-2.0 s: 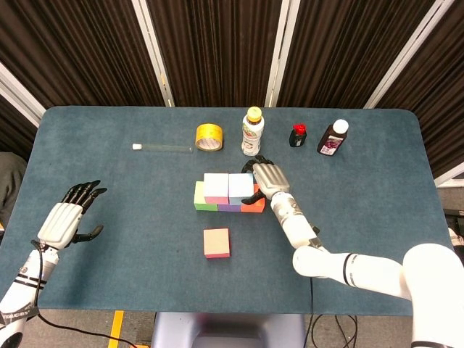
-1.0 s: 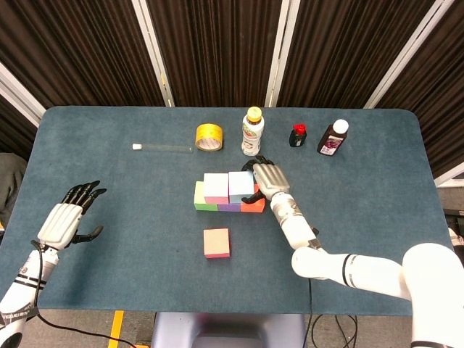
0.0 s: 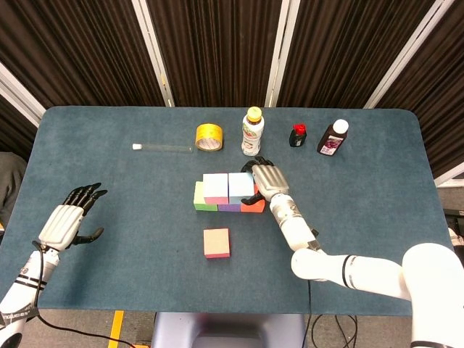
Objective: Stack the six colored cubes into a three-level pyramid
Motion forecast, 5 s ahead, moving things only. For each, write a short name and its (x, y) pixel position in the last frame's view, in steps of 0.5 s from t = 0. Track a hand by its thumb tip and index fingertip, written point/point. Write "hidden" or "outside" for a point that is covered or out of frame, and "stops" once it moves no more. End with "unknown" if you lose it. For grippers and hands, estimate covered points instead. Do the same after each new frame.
left hand: (103, 228)/(107, 191) (103, 229)/(107, 191) (103, 229)/(107, 192) (102, 231)/(106, 193) (101, 231)/(105, 193) (100, 232)/(104, 194) (100, 233)/(104, 195) (101, 235)/(105, 196) (142, 256)/(154, 222) (185, 260)/(201, 223) (206, 260)/(222, 225)
right hand: (241, 201)/(241, 172) (242, 202)/(240, 171) (242, 202)/(240, 167) (239, 203)/(238, 158) (235, 202)/(233, 157) (233, 201)/(231, 157) (233, 203)/(231, 159) (254, 203)/(252, 153) (303, 208)/(308, 155) (331, 209)/(339, 158) (340, 208)/(349, 158)

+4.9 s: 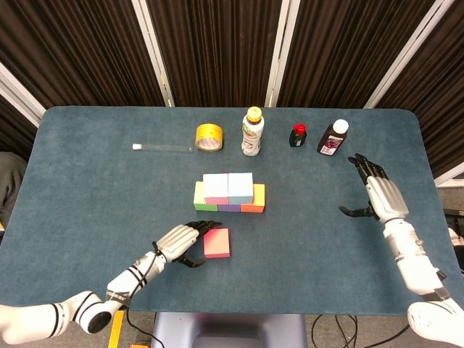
red cube: (217, 243) (218, 242) (197, 208) (216, 190) (230, 177) (228, 180) stops
left hand: (204, 262)/(221, 224) (216, 255)/(227, 228) (194, 223)/(202, 192) (213, 204)/(222, 175) (229, 189)/(238, 163) (226, 191)/(236, 166) (224, 191)/(236, 166) stops
right hand: (339, 207)/(348, 158) (342, 209)/(352, 159) (357, 207)/(371, 157) (359, 207)/(374, 157) (361, 206)/(378, 156) (364, 207)/(381, 156) (365, 206)/(385, 156) (368, 205)/(390, 156) stops

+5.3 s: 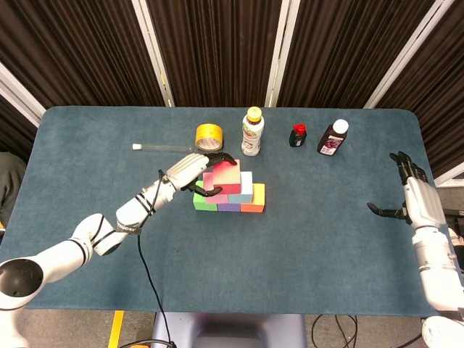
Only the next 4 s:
left hand: (221, 189)/(236, 164) (219, 191)/(236, 155) (220, 189)/(235, 156) (221, 189)/(235, 157) (220, 189)/(233, 157) (220, 190)/(233, 159) (219, 192)/(232, 154) (202, 191)/(212, 149) (136, 175)/(136, 137)
right hand: (368, 204)/(390, 154) (367, 203)/(389, 154) (369, 204)/(392, 155) (370, 205)/(393, 155) (370, 206)/(392, 156) (370, 206)/(392, 157) (370, 206)/(392, 156) (373, 207)/(394, 157) (375, 216)/(391, 162)

